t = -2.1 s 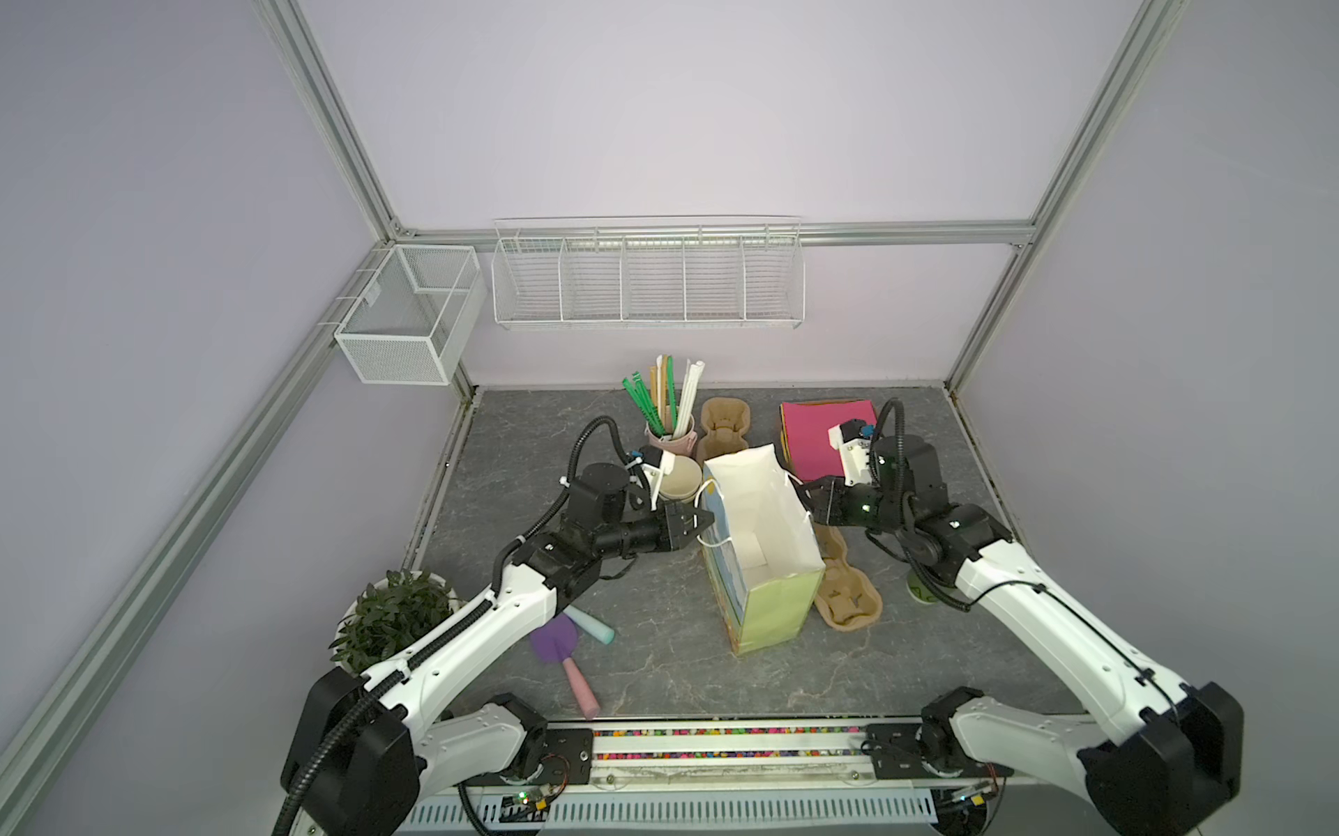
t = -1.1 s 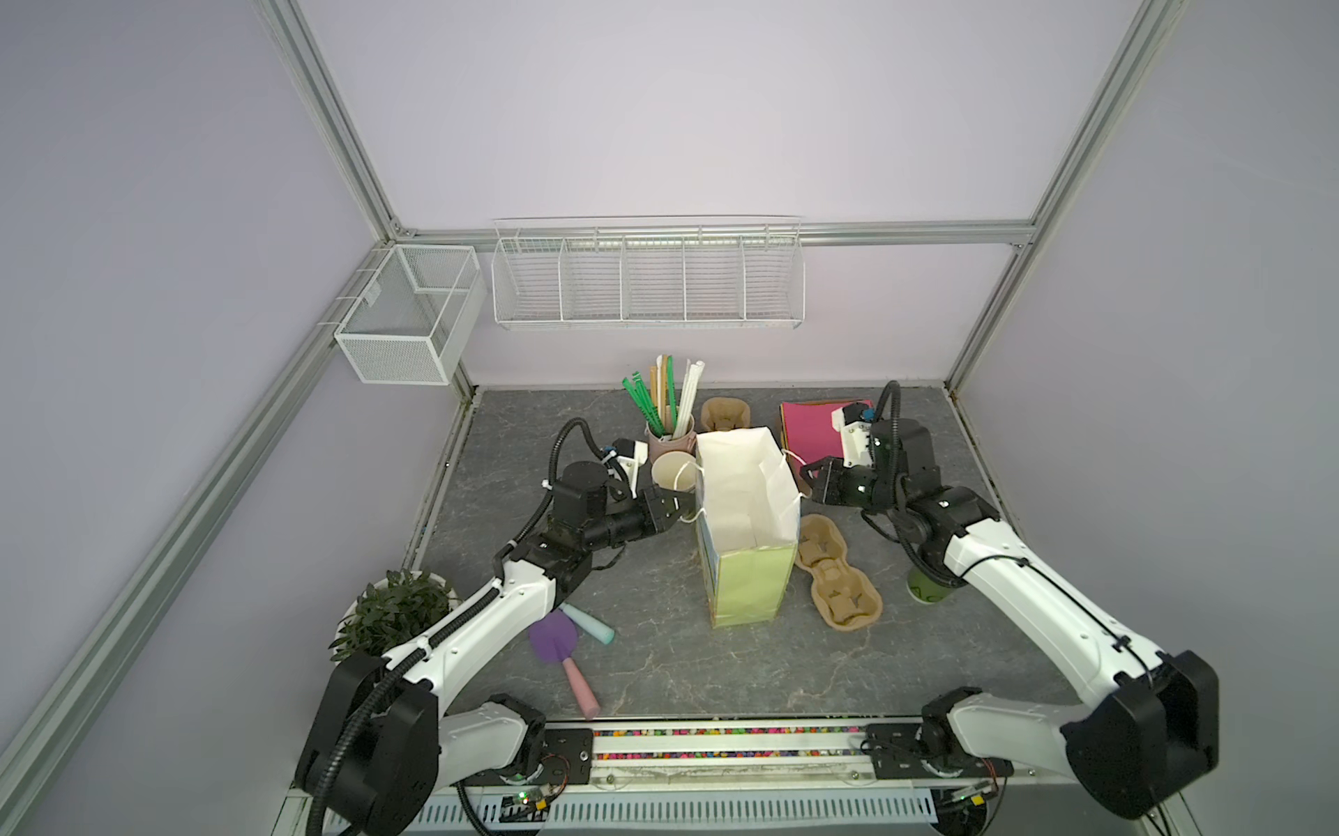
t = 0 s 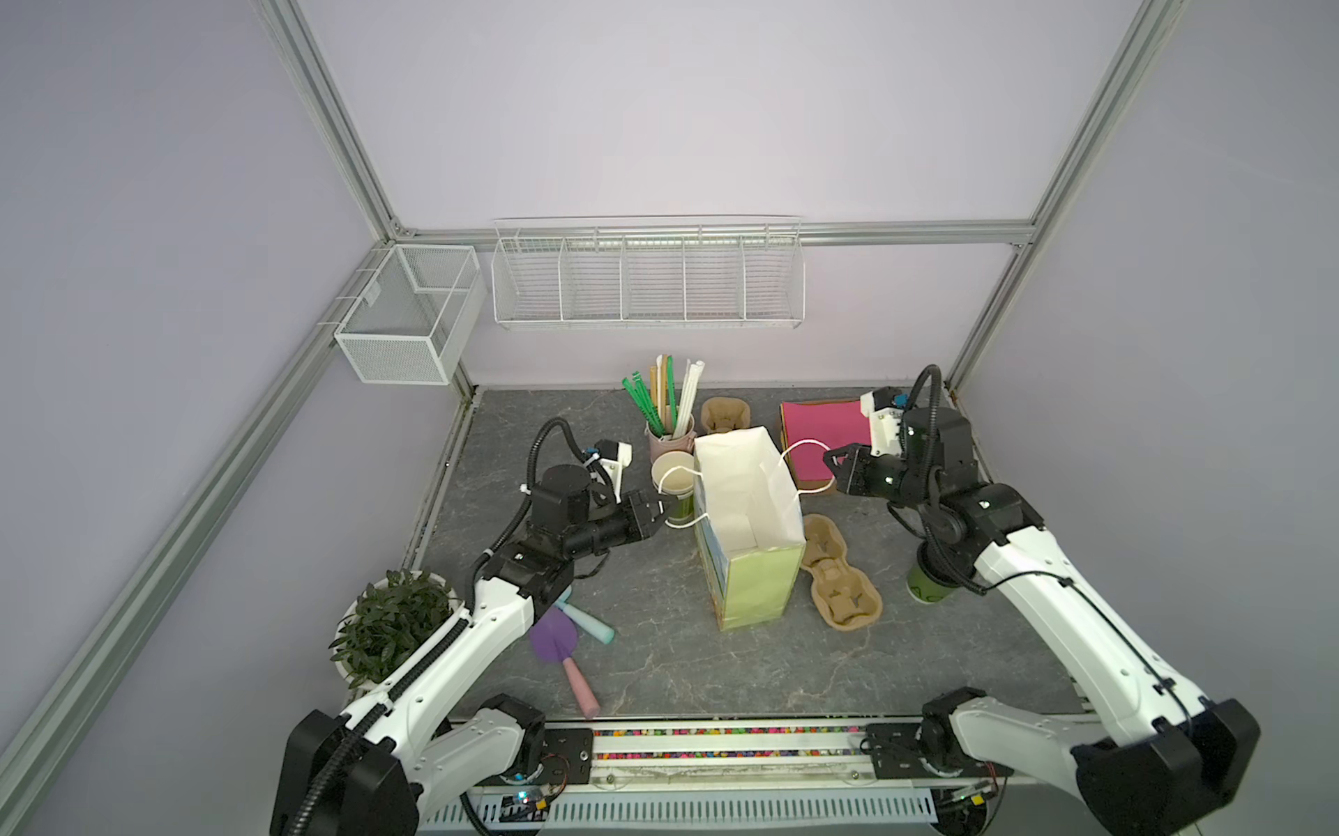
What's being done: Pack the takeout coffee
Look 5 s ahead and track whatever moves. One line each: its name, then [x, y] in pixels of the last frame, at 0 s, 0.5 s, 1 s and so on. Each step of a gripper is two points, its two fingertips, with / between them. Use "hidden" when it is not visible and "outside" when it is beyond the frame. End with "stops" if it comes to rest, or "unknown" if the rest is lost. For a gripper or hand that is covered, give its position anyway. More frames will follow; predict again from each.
robot's left gripper: [675, 503]/[676, 503] [667, 488]/[682, 485] [609, 462]/[650, 463] [575, 476]/[628, 472] [561, 480]/[616, 476] stops
robot's right gripper: [823, 456]/[826, 457] [817, 441]/[842, 443] [855, 449]/[905, 456] [828, 544]/[874, 546] [809, 568]/[855, 561] [806, 566]/[851, 558] [806, 571]/[851, 562] [805, 575]/[850, 565] [807, 562]/[853, 553] [812, 572]/[857, 562] [818, 570]/[864, 560]

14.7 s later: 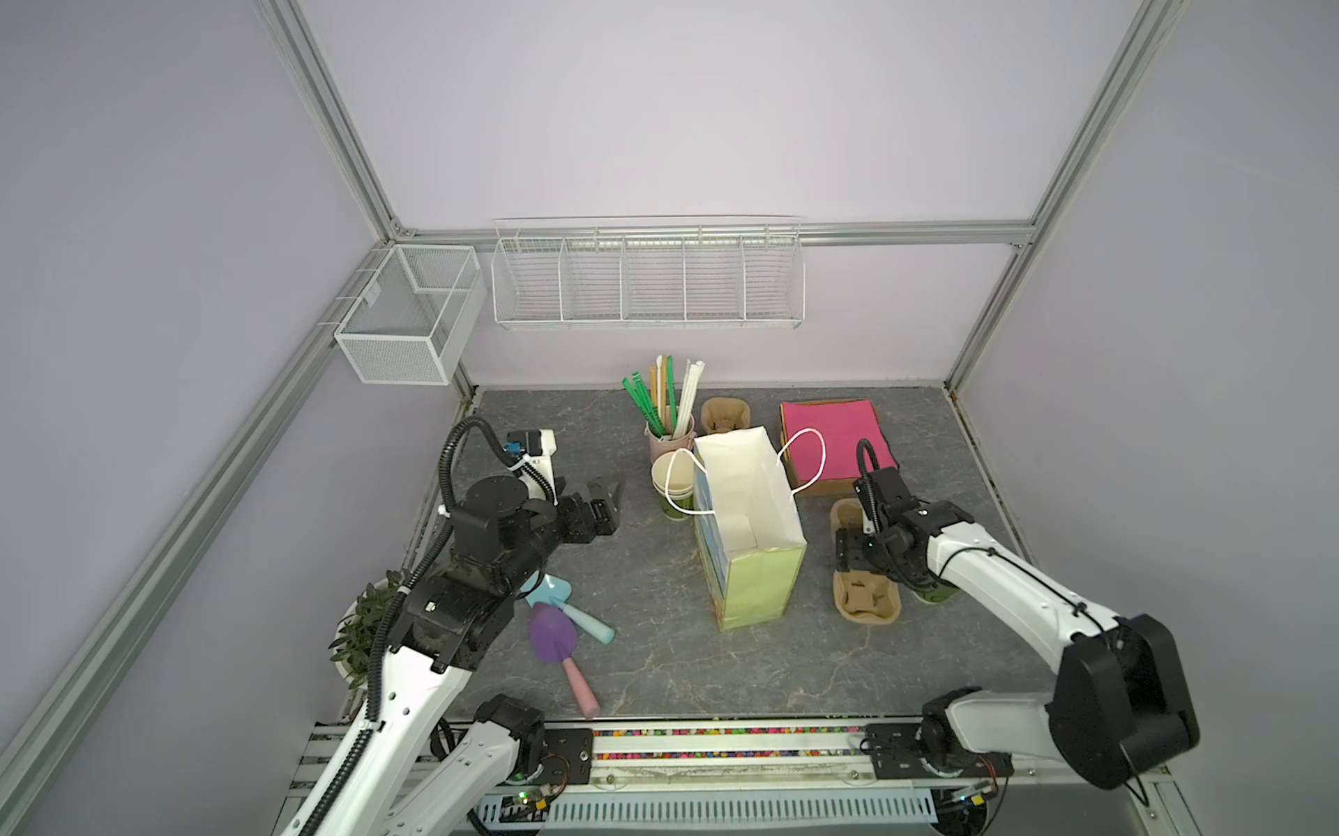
brown pulp cup carrier: [862, 562] [891, 529] [896, 491] [852, 469] [777, 456] [745, 460] [737, 485] [726, 508] stops
robot's right gripper: [839, 557]/[882, 561] [867, 521]/[914, 526] [881, 487]/[931, 489] [817, 461]/[862, 454] [731, 450]/[777, 437] [717, 457]/[764, 445] [721, 476]/[766, 463] [721, 478]/[767, 465] [757, 473]/[808, 453] [776, 507]/[813, 492] [781, 491]/[786, 489]

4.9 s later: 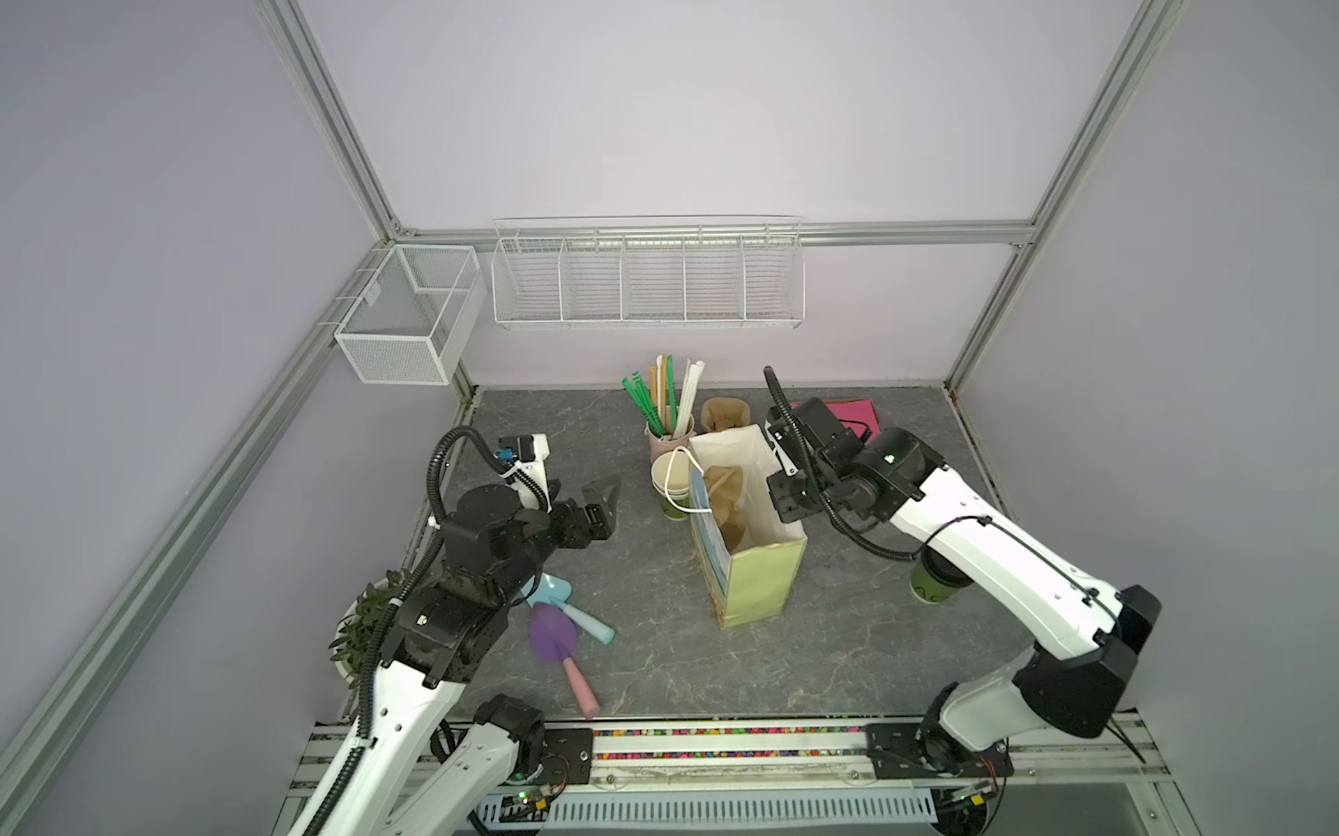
green and white paper bag: [747, 527] [754, 562] [736, 583] [736, 565] [716, 557] [708, 565] [702, 573] [701, 573] [700, 572] [697, 570] [709, 554]
brown pulp cup carrier: [726, 510] [728, 541] [728, 587] [730, 573] [719, 552] [711, 559] stops
robot's left gripper: [559, 482]/[616, 479] [542, 486]/[600, 481] [526, 487]/[584, 478] [578, 486]/[627, 492] [617, 547]/[656, 553] [642, 574]/[682, 570] [667, 578]/[701, 567] [665, 586]/[695, 578] [674, 580]/[691, 576] [682, 576]/[685, 576] [681, 563]/[684, 562]
robot's right gripper: [781, 492]/[791, 489] [778, 512]/[780, 511] [787, 572]/[788, 569] [770, 542]/[771, 540] [753, 508]/[756, 506] [729, 515]/[732, 513] [728, 521]/[730, 520] [731, 518]/[734, 517] [728, 522]/[731, 521] [728, 523]/[731, 521] [747, 525]/[749, 524]

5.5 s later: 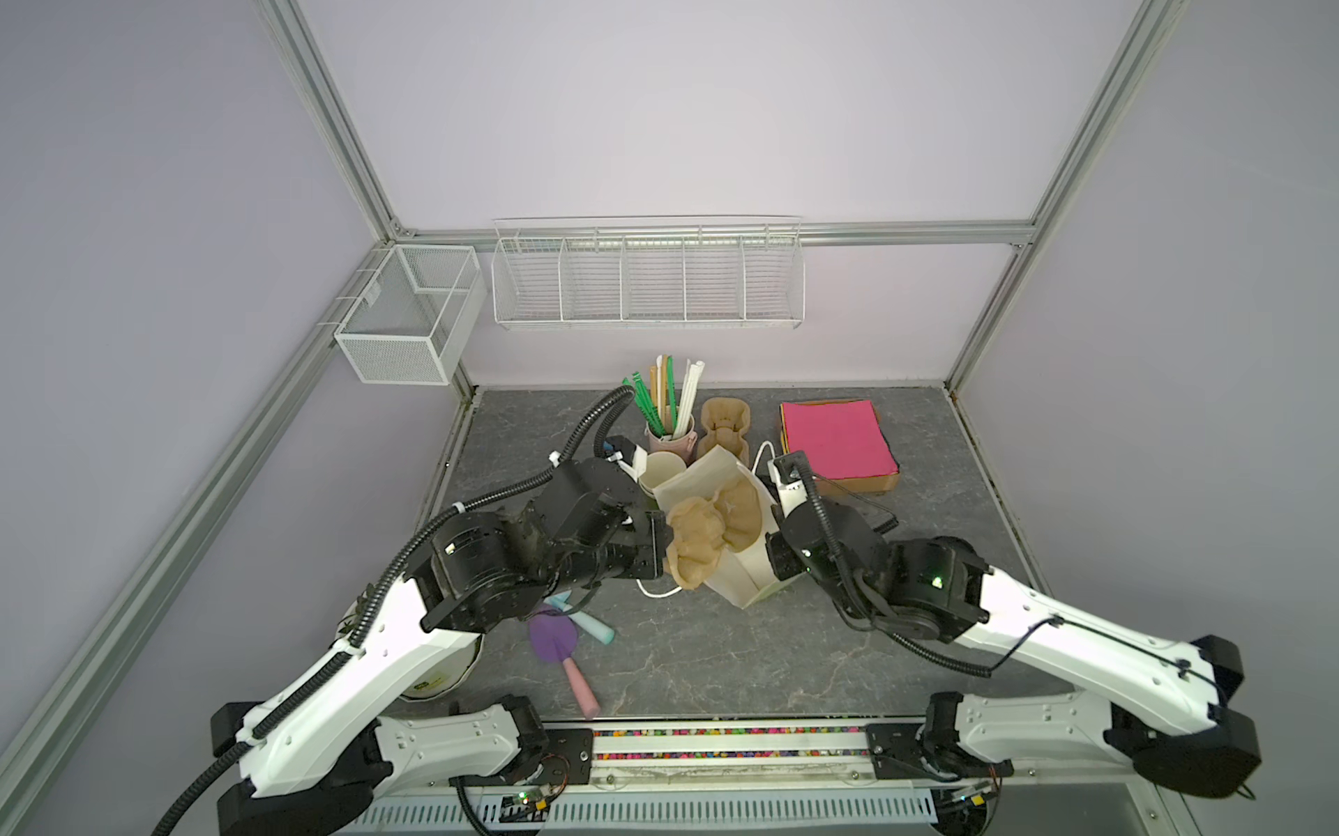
brown pulp cup carrier: [713, 531] [672, 481] [693, 536] [713, 591] [743, 598] [823, 576] [883, 606] [889, 625] [879, 606] [860, 606] [841, 600]
robot's left gripper: [667, 535]/[670, 535] [602, 500]/[605, 500] [604, 551]/[607, 553] [629, 588]/[631, 591] [663, 583]/[665, 585] [748, 546]/[750, 548] [843, 569]/[845, 571] [866, 588]/[868, 590] [857, 569]/[860, 572] [854, 535]/[881, 564] [714, 477]/[761, 520]
robot's right gripper: [773, 509]/[775, 508] [792, 487]/[793, 486] [776, 483]/[778, 483] [768, 489]/[775, 489] [763, 482]/[807, 480] [905, 455]/[959, 461] [999, 480]/[1060, 499] [1010, 493]/[1073, 513] [995, 497]/[1058, 516] [972, 505]/[1033, 522] [832, 571]/[884, 574]

